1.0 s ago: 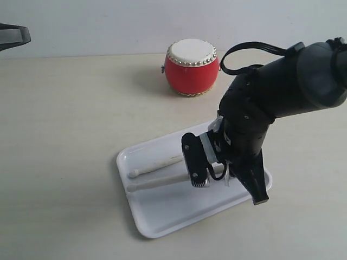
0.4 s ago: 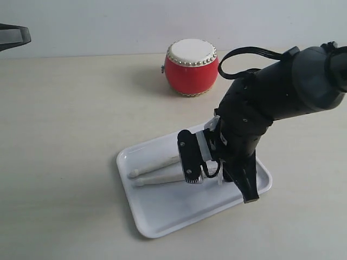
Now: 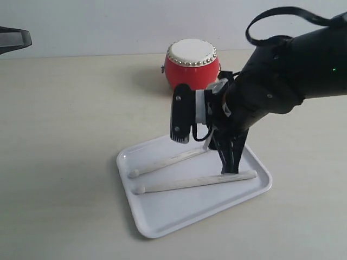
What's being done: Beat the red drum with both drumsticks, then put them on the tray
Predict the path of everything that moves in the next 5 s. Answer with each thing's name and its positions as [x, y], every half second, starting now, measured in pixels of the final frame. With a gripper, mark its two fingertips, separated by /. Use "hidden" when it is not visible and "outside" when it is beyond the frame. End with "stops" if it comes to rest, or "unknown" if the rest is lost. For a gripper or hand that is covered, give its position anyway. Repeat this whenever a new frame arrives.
robot's left gripper: [32, 38]/[32, 38] [32, 43]/[33, 43] outside outside outside outside outside outside outside outside outside
robot's right gripper: [214, 152]/[213, 127] [206, 109]/[208, 105] [228, 66]/[228, 65] [249, 56]/[249, 56] stops

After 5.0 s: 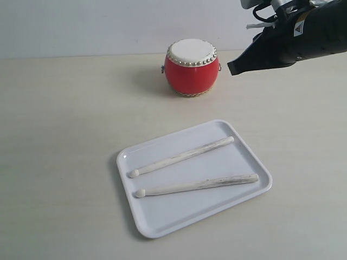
robot's right gripper: [249, 56]/[249, 56] [246, 45]/[246, 45] [284, 4]/[285, 4] outside outside outside stops

